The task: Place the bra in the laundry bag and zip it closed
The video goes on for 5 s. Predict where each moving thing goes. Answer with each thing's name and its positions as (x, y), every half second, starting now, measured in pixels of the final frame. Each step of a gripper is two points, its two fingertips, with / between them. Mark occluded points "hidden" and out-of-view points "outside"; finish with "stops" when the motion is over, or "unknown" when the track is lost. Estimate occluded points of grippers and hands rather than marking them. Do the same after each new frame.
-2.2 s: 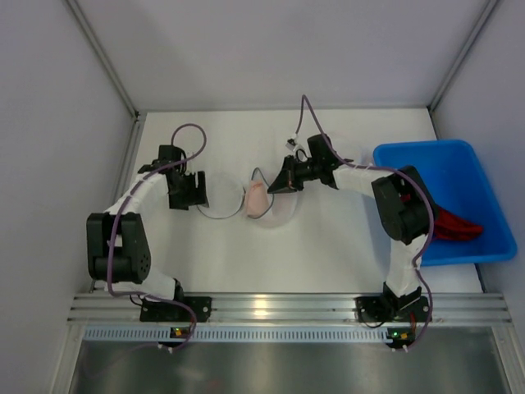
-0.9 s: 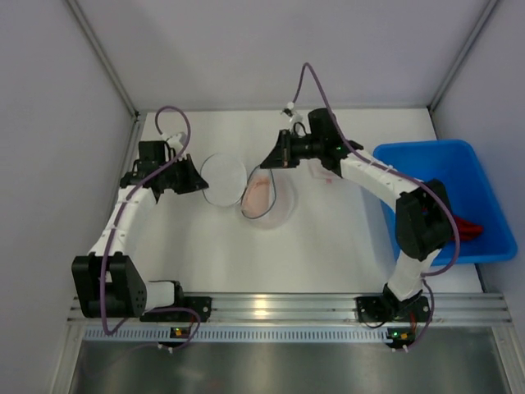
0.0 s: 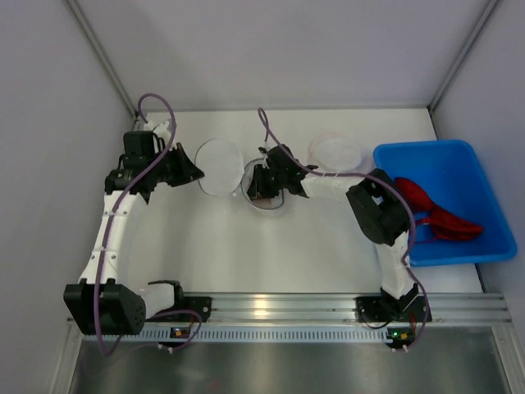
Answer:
white mesh laundry bag with grey zipper: (243, 177) (246, 183) (251, 187) (254, 188) (256, 191) (255, 194) (255, 195) (256, 200) (256, 202) (253, 195) (255, 195)
pink bra: (264, 195) (251, 193) (253, 191) (257, 189) (257, 195) (258, 195) (261, 192) (264, 192) (266, 193) (267, 196) (269, 198)
robot's left gripper: (203, 174)/(203, 174) (213, 172)/(213, 172) (226, 174)/(226, 174) (240, 173)/(240, 173) (247, 190)/(247, 190) (242, 194)/(242, 194) (232, 193)/(233, 200) (207, 171)/(223, 195) (191, 196)/(214, 215) (207, 176)/(220, 178) (230, 171)/(238, 173)
robot's right gripper: (245, 197)/(249, 197) (266, 162)/(275, 165) (280, 147)/(289, 154) (280, 135)/(289, 139) (257, 171)/(262, 176) (264, 183)/(264, 184) (267, 173)/(270, 175) (274, 181)/(278, 181) (280, 225)/(284, 225) (283, 200)/(291, 200) (280, 195)/(289, 196)

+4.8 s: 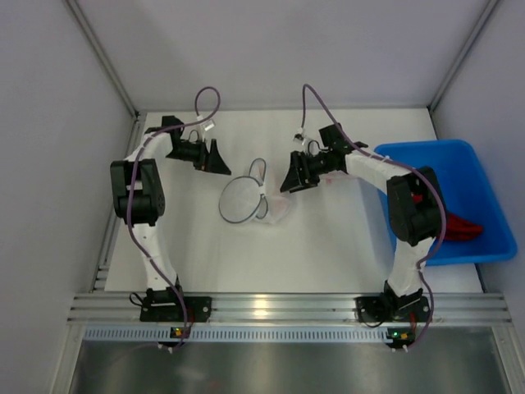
white mesh laundry bag with grey zipper: (255, 195) (255, 195) (254, 201) (253, 201) (254, 202) (258, 204) (265, 206) (272, 206) (282, 208) stops
pink bra: (269, 198) (267, 197) (266, 199) (266, 200) (269, 206) (272, 210) (278, 214) (280, 218) (282, 221) stops
robot's left gripper: (222, 171)/(231, 173) (237, 182)/(243, 183) (242, 185)/(242, 185) (245, 179)/(245, 179) (246, 175)/(246, 175) (247, 174)/(247, 174) (261, 177)/(261, 177) (259, 172)/(260, 167) (232, 183)/(240, 189) (269, 212)/(274, 225) (269, 208)/(275, 219)
robot's right gripper: (281, 191)/(289, 191) (280, 197)/(289, 198) (281, 208)/(290, 209) (269, 214)/(279, 215) (282, 206)/(290, 203) (274, 192)/(282, 190) (268, 190)/(273, 190) (272, 194)/(272, 194) (289, 192)/(289, 193) (285, 191)/(285, 192) (283, 193)/(283, 193)

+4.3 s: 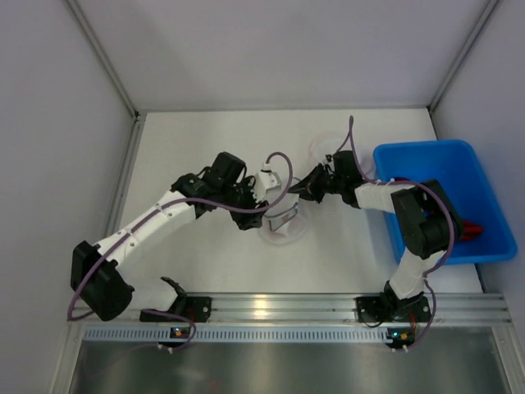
white mesh laundry bag with grey zipper: (283, 211) (283, 212) (283, 212) (278, 217) (267, 225) (264, 230) (262, 233) (260, 233) (260, 229) stops
pink bra: (283, 222) (283, 223) (283, 224) (277, 228) (266, 234) (262, 237) stops
robot's left gripper: (255, 211)/(261, 225) (273, 214)/(275, 219) (274, 206)/(282, 221) (272, 207)/(272, 207) (264, 209)/(264, 209) (256, 207)/(256, 207) (258, 209)/(258, 209) (257, 207)/(257, 207) (242, 202)/(242, 202) (246, 204)/(246, 204) (244, 198)/(247, 205)
robot's right gripper: (288, 191)/(288, 192) (284, 192)/(284, 193) (283, 192)/(283, 193) (284, 185)/(289, 195) (290, 189)/(299, 201) (286, 196)/(295, 195) (285, 213)/(288, 203) (273, 224)/(273, 223) (264, 213)/(266, 206) (258, 213)/(261, 202) (262, 210)/(262, 210)

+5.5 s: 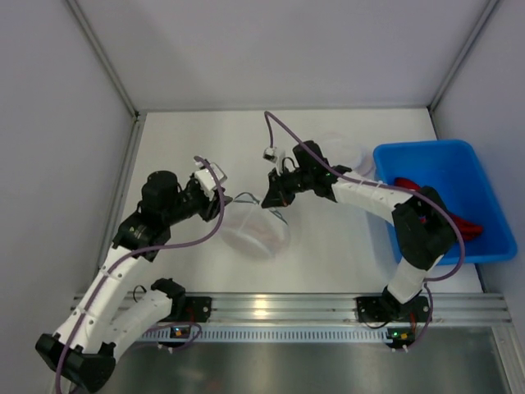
white mesh laundry bag with grey zipper: (255, 226) (263, 215) (258, 223) (261, 207) (263, 199) (261, 204) (262, 200) (262, 195) (263, 194) stops
pink bra: (256, 232) (264, 223) (259, 230) (261, 213) (263, 202) (262, 206) (263, 202) (263, 199) (265, 197) stops
robot's left gripper: (225, 190)/(232, 198) (231, 196)/(238, 203) (242, 215)/(246, 217) (230, 197)/(238, 200) (227, 205)/(236, 208) (228, 212)/(235, 214) (229, 214)/(237, 221) (235, 210)/(243, 217) (243, 204)/(249, 210) (246, 204)/(246, 204) (244, 203)/(244, 203)
robot's right gripper: (263, 204)/(263, 204) (272, 171)/(272, 171) (264, 214)/(264, 214) (271, 169)/(271, 168) (255, 215)/(255, 214) (255, 215)/(255, 215) (255, 213)/(255, 213) (255, 206)/(255, 205) stops

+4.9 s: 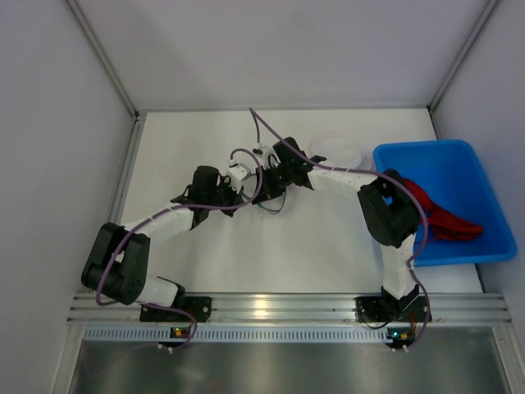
white mesh laundry bag with grey zipper: (264, 192) (261, 187) (256, 179) (255, 179) (252, 181) (248, 183) (245, 183) (244, 185) (241, 188) (240, 192) (240, 199)
pink bra: (266, 195) (263, 191) (257, 182) (256, 182) (253, 184) (249, 185) (245, 185) (245, 188) (242, 192) (241, 198) (240, 205)
robot's left gripper: (244, 203)/(244, 203) (239, 203)/(239, 203) (244, 205)/(244, 205) (248, 206)/(248, 206) (251, 208)/(251, 208) (236, 205)/(236, 205) (236, 208)/(236, 208) (238, 208)/(238, 208) (234, 206)/(234, 206) (232, 208)/(232, 208) (236, 210)/(236, 210)
robot's right gripper: (254, 202)/(254, 202) (257, 203)/(257, 203) (273, 197)/(280, 184) (277, 196)/(279, 182) (257, 203)/(258, 193) (260, 194)/(260, 194) (263, 199)/(264, 188) (248, 202)/(248, 197) (256, 192)/(256, 192) (260, 190)/(261, 175) (245, 205)/(245, 197)

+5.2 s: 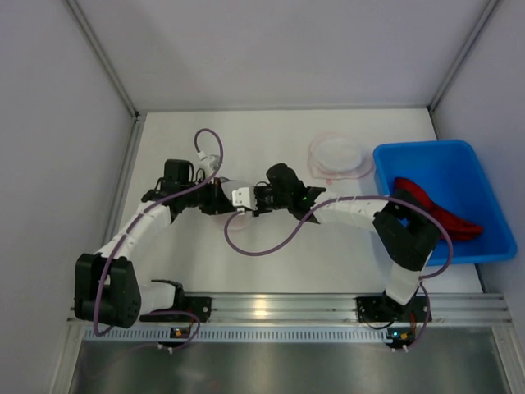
white mesh laundry bag with grey zipper: (240, 203) (244, 200) (245, 203) (242, 208) (249, 199) (249, 199) (248, 200) (246, 202) (253, 195) (255, 195) (258, 202)
pink bra: (240, 209) (247, 208) (247, 210) (244, 215) (251, 207) (250, 208) (249, 208) (247, 209) (255, 203) (256, 202) (258, 211)
robot's left gripper: (235, 209)/(235, 209) (229, 206)/(229, 206) (237, 210)/(237, 210) (236, 208)/(236, 208) (224, 199)/(224, 199) (228, 201)/(228, 201) (230, 203)/(230, 203) (220, 203)/(220, 203) (220, 199)/(224, 201) (238, 199)/(244, 200) (227, 184)/(235, 185)
robot's right gripper: (245, 200)/(245, 199) (257, 184)/(257, 172) (246, 198)/(245, 182) (245, 191)/(245, 190) (253, 179)/(253, 170) (253, 187)/(252, 167) (239, 193)/(238, 189) (242, 194)/(242, 193) (252, 183)/(252, 183) (255, 181)/(255, 181) (268, 202)/(268, 202)

